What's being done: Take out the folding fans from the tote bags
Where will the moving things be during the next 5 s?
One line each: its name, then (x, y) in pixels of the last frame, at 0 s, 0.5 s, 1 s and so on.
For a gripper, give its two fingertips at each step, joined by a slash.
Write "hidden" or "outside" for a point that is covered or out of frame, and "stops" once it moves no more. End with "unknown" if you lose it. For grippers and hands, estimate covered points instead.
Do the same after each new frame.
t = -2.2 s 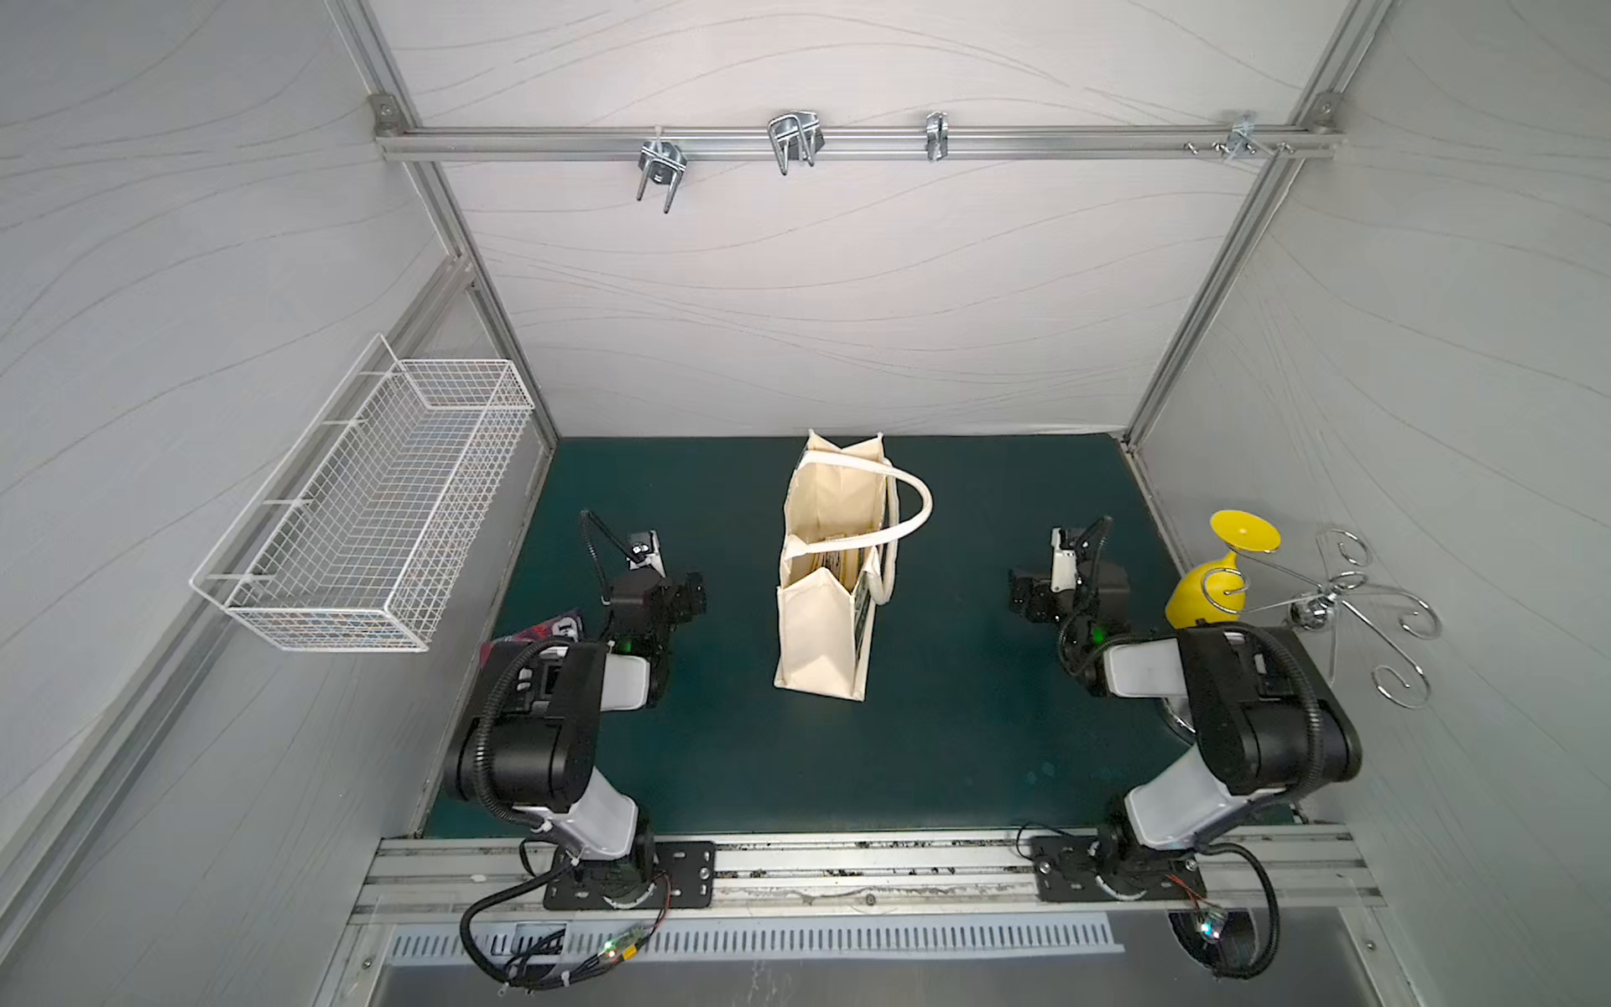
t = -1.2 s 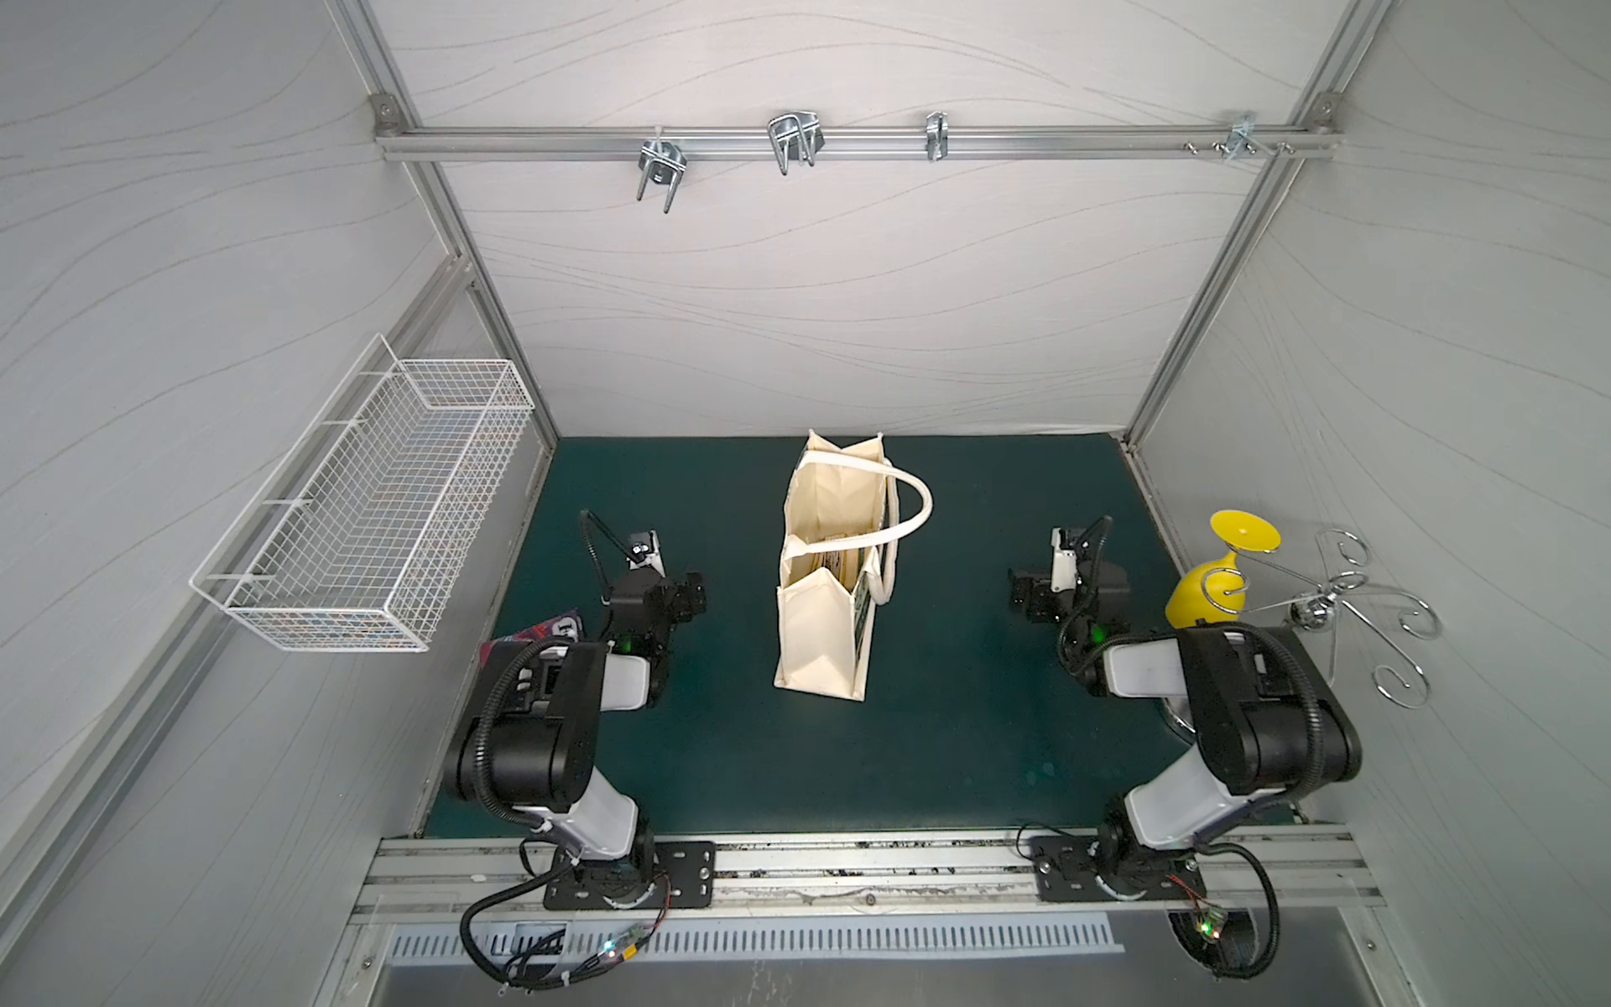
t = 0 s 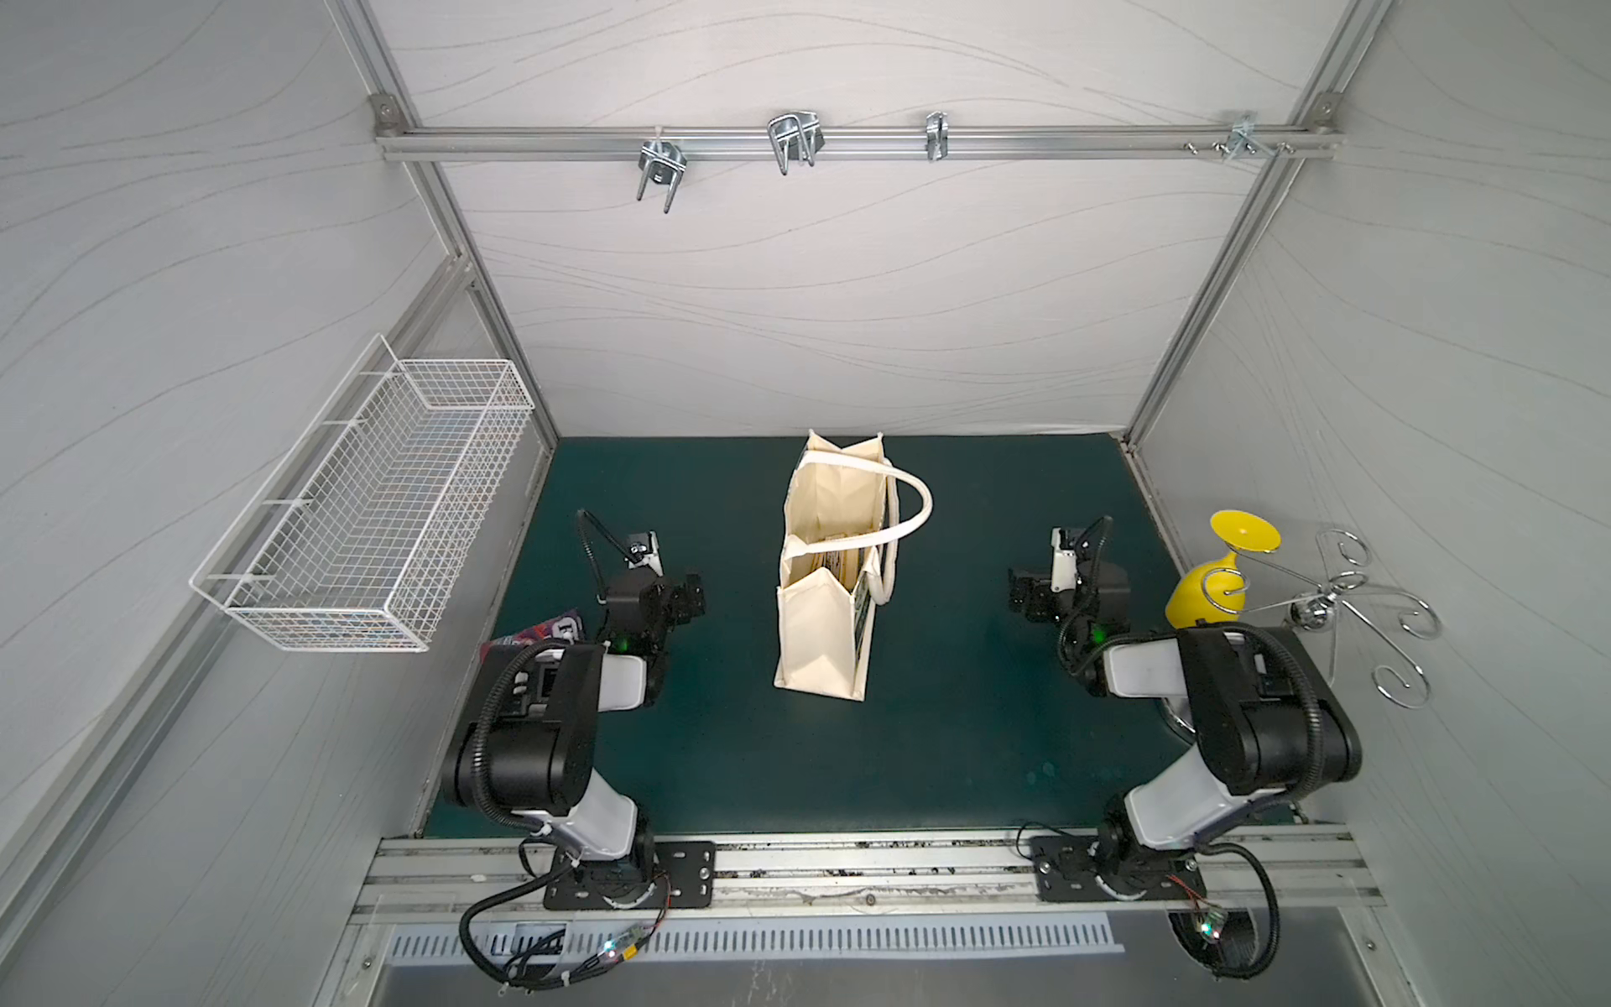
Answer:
left gripper: (702, 607)/(697, 577) (710, 582)/(705, 551) (705, 544)/(695, 503) (749, 556)/(747, 518) (854, 573)/(866, 539) (909, 587)/(928, 558) (918, 567)/(931, 548) (905, 543)/(911, 529) (852, 526)/(853, 514) (786, 532)/(785, 517) (740, 546)/(737, 524)
right gripper: (1012, 604)/(1012, 574) (1014, 569)/(1014, 536) (1019, 569)/(1024, 536) (1009, 563)/(1012, 530) (985, 561)/(985, 531) (981, 563)/(983, 531) (983, 564)/(986, 531) (975, 564)/(978, 533) (921, 546)/(920, 517) (870, 536)/(868, 509) (847, 539)/(844, 515)

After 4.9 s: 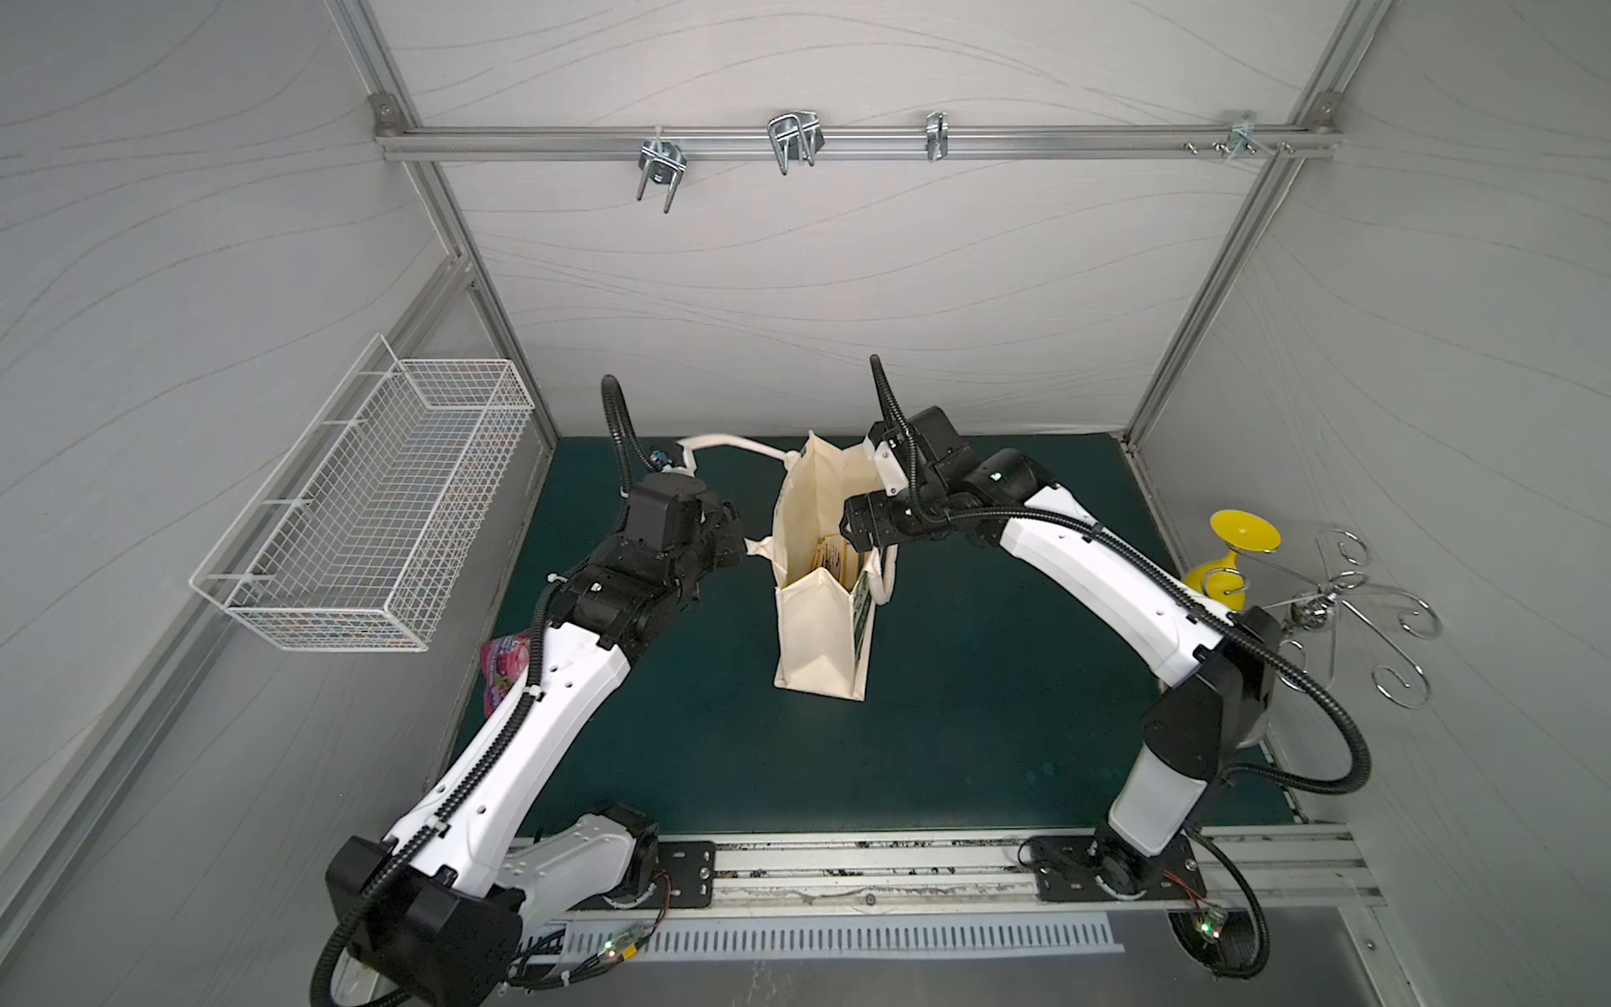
cream tote bag: (831, 566) (829, 566) (828, 566) (816, 565) (804, 566) (800, 581) (808, 603) (810, 599) (807, 606) stops
folding fan with pink tassel: (841, 564) (841, 564) (838, 564) (821, 561) (801, 561) (785, 569) hidden hidden hidden hidden hidden
left gripper: (738, 546)/(735, 529) (748, 544)/(743, 508) (790, 534)/(785, 503) (787, 520)/(785, 501) (786, 516)/(786, 506) (804, 553)/(806, 543) (831, 584)/(834, 574) (826, 580)/(829, 569) (815, 579)/(815, 569) stops
right gripper: (846, 539)/(843, 514) (852, 541)/(850, 520) (851, 539)/(849, 526) (856, 555)/(854, 542) (862, 578)/(860, 565) (870, 620)/(866, 606) (878, 662)/(868, 640) (834, 667)/(821, 642) (815, 634)/(803, 612) (810, 622)/(803, 599) (810, 612)/(805, 589)

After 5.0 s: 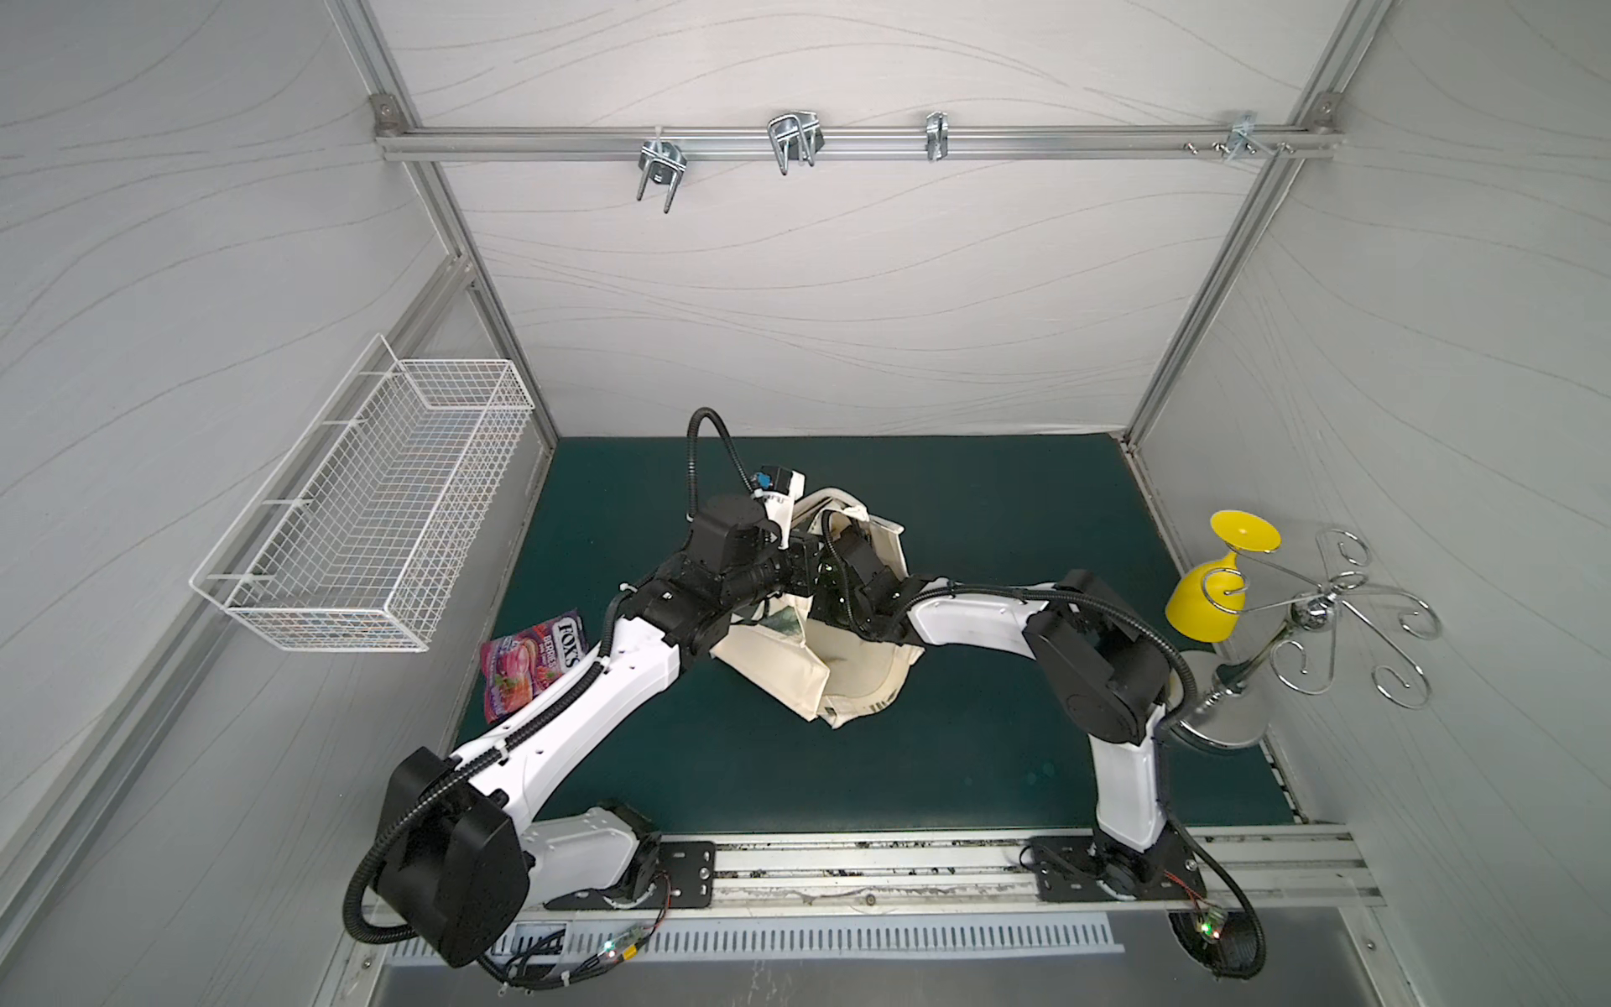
cream tote bag: (813, 614) (817, 614) (818, 614) (818, 614) (818, 614) (814, 610) (795, 591) (790, 581) (798, 585) (804, 593) (806, 600)
folding fan with pink tassel: hidden (828, 574) (828, 574) (828, 573) (828, 571) (826, 569) (830, 575) (879, 546) (962, 494) (957, 513) (955, 531)
left gripper: (815, 574)/(815, 564) (822, 578)/(822, 568) (823, 579)/(823, 569) (823, 579)/(823, 569) (823, 579)/(823, 569) (817, 571)/(817, 561) (791, 559)/(791, 549) (783, 552)/(783, 542) (783, 563)/(783, 553) (784, 573)/(784, 563) (787, 578)/(787, 568)
right gripper: (810, 612)/(805, 589) (819, 608)/(814, 587) (821, 604)/(817, 588) (821, 601)/(818, 588) (821, 599)/(818, 587) (816, 595)/(816, 584) (826, 586)/(828, 576) (881, 546)/(883, 536) (964, 488)/(969, 478) (957, 497)/(959, 487) (953, 511)/(957, 503)

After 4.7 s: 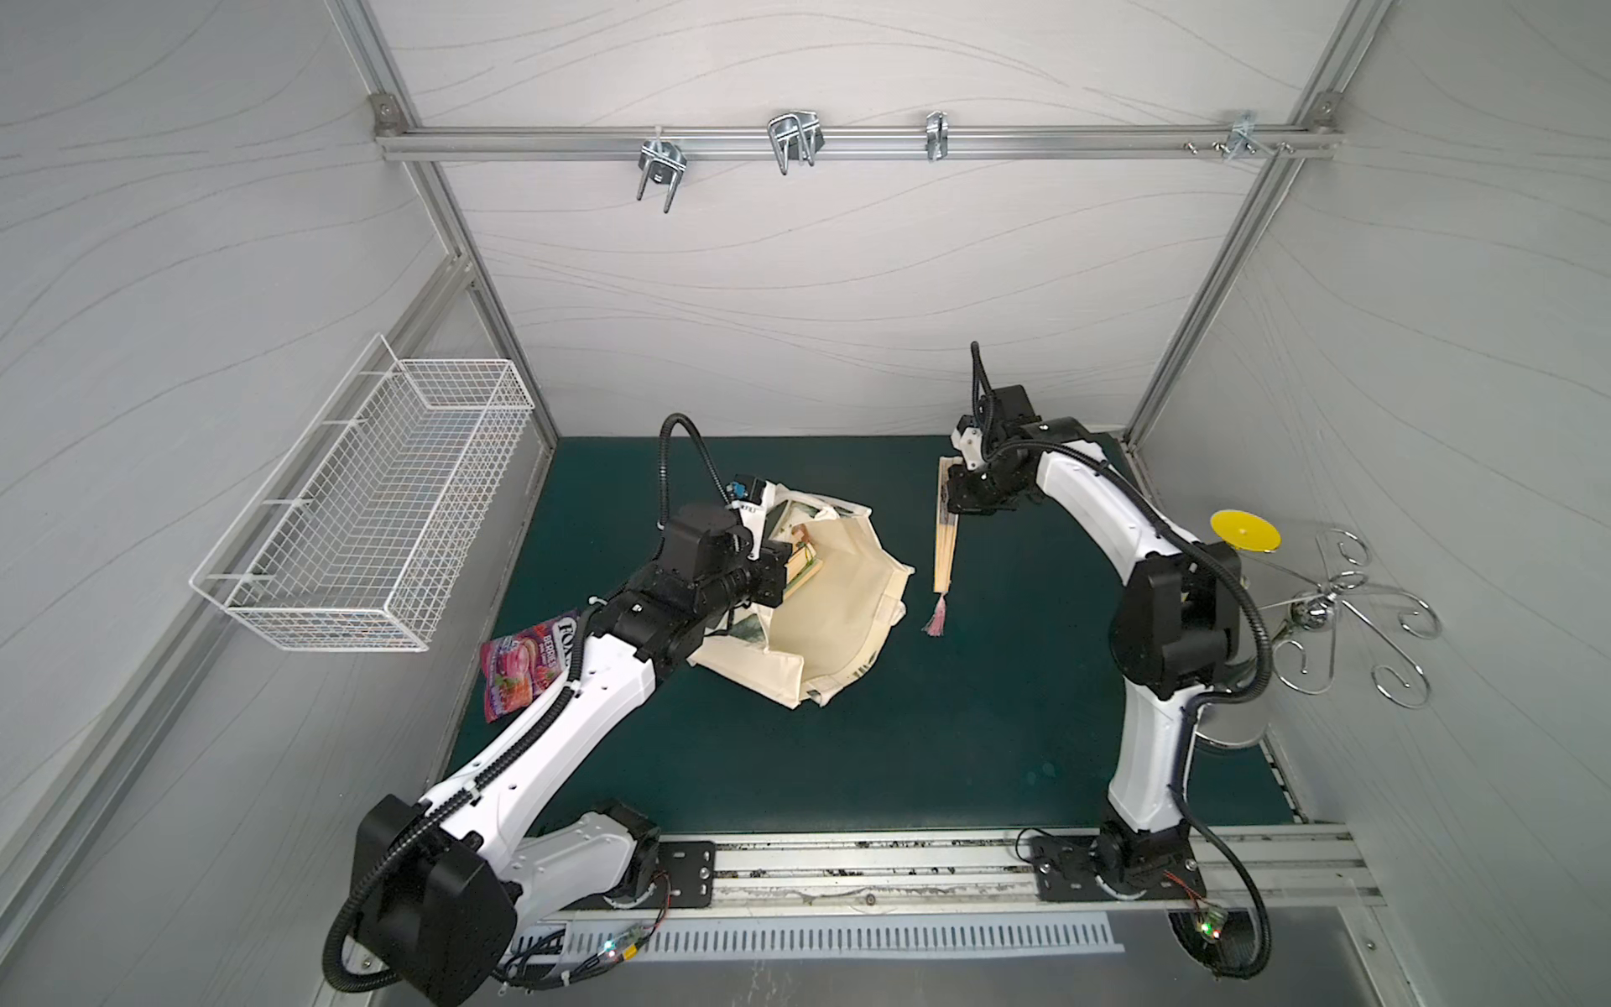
folding fan with pink tassel: (946, 526) (961, 534) (975, 542) stops
right gripper: (946, 506)/(946, 496) (958, 514)/(964, 508) (970, 522)/(981, 519) (953, 552)/(962, 546) (894, 616)/(886, 597) (848, 660)/(833, 633) (824, 665)/(809, 638) (805, 654)/(792, 628) (800, 651)/(788, 626) stops

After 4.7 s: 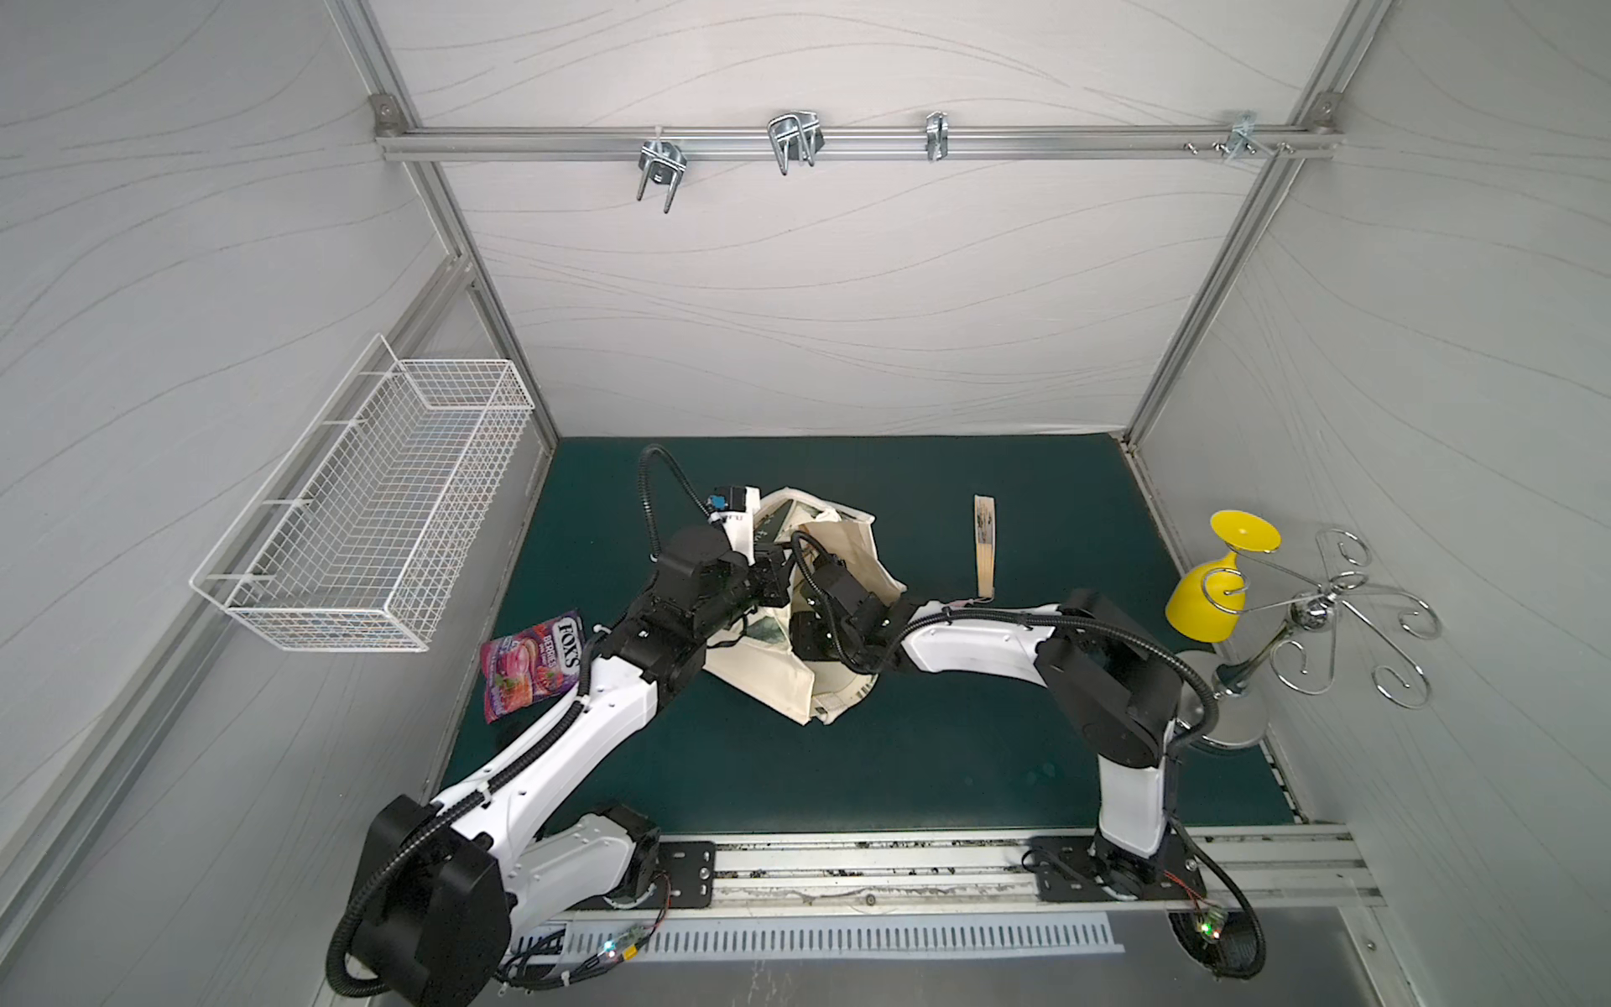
cream tote bag: (801, 607) (799, 610) (798, 613) (796, 609) (792, 602) (788, 599) (781, 579) (774, 590) stops
green folding fan: hidden hidden hidden hidden hidden hidden (788, 564) (795, 576) (832, 578) (914, 549) (949, 514)
right gripper: (801, 647)/(790, 622) (798, 634)/(790, 609) (796, 622)/(790, 597) (792, 612)/(788, 590) (786, 603)/(784, 586) (778, 594)/(778, 584) (776, 587)/(778, 577) (788, 595)/(790, 585) (825, 590)/(828, 580) (911, 556)/(914, 546) (946, 519)/(951, 509)

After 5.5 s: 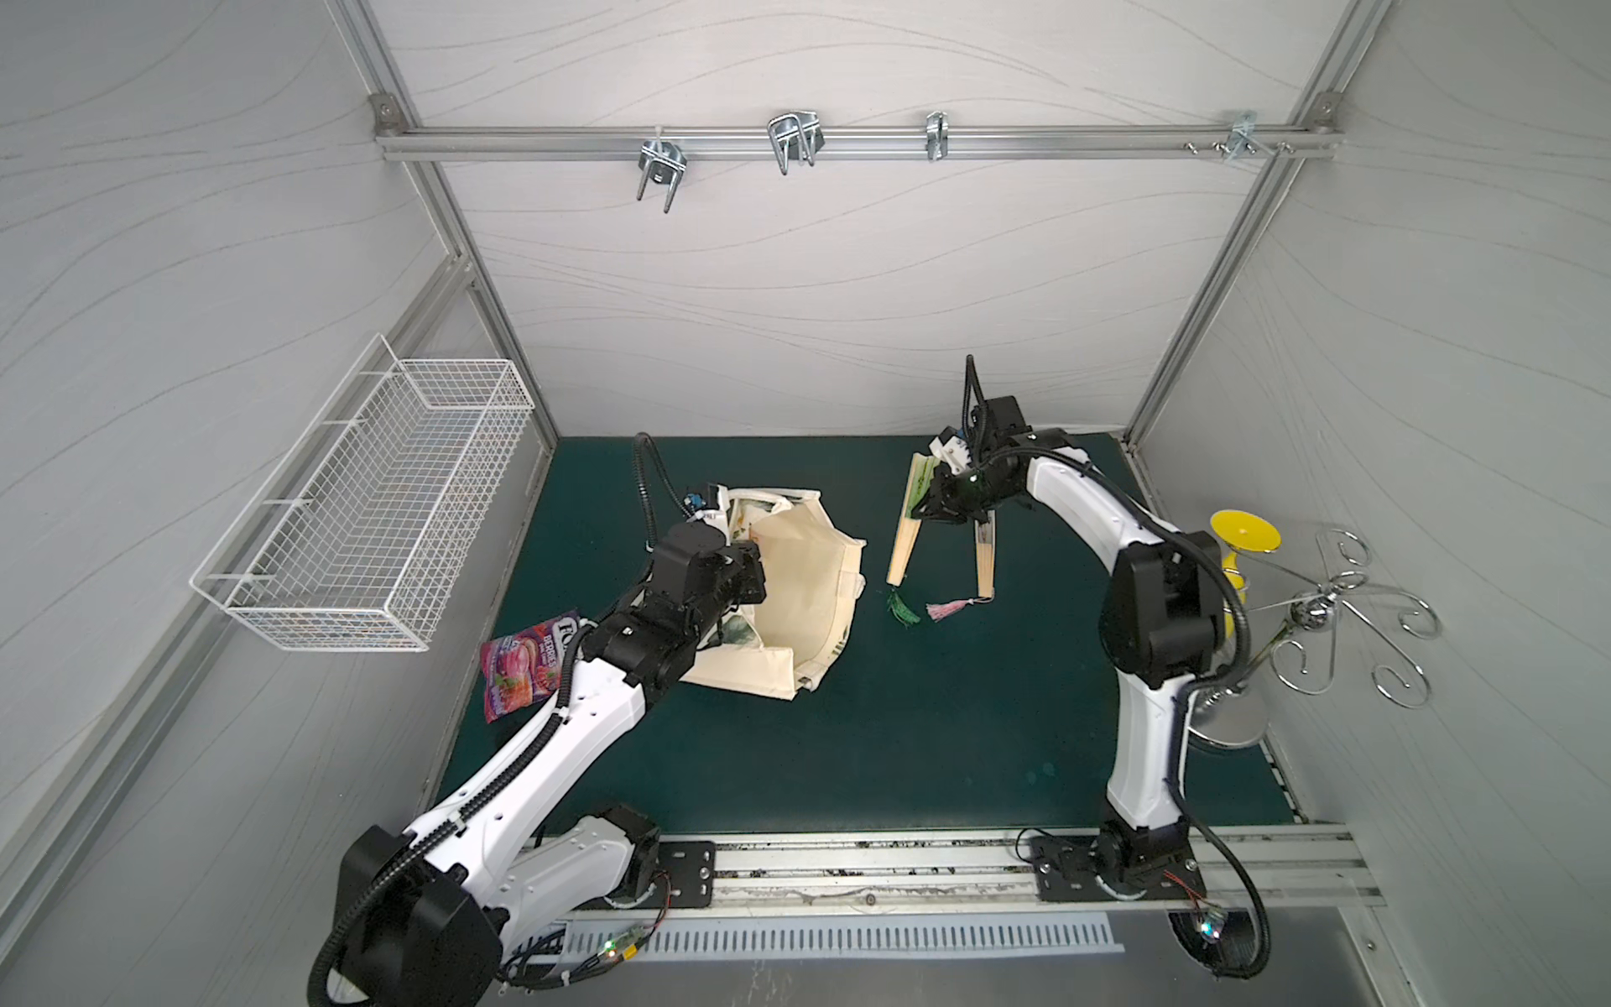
cream tote bag: (773, 594) (775, 597) (776, 597) (779, 600) (785, 602) (791, 607) (798, 615) (803, 622) (803, 620) (797, 611) (793, 604)
green folding fan: (909, 519) (925, 533) (941, 552) stops
left gripper: (763, 579)/(763, 569) (763, 582)/(763, 571) (765, 582)/(765, 572) (767, 583)/(767, 573) (776, 580)/(777, 569) (789, 577)/(791, 566) (798, 577)/(800, 567) (795, 589)/(797, 579) (789, 591)/(790, 581) stops
right gripper: (909, 516)/(914, 506) (924, 530)/(930, 520) (936, 545)/(946, 539) (930, 558)/(943, 555) (897, 605)/(889, 588) (859, 653)/(834, 626) (837, 670)/(815, 642) (822, 676)/(805, 648) (804, 650)/(791, 624) (798, 637)/(786, 612) (796, 632)/(785, 607)

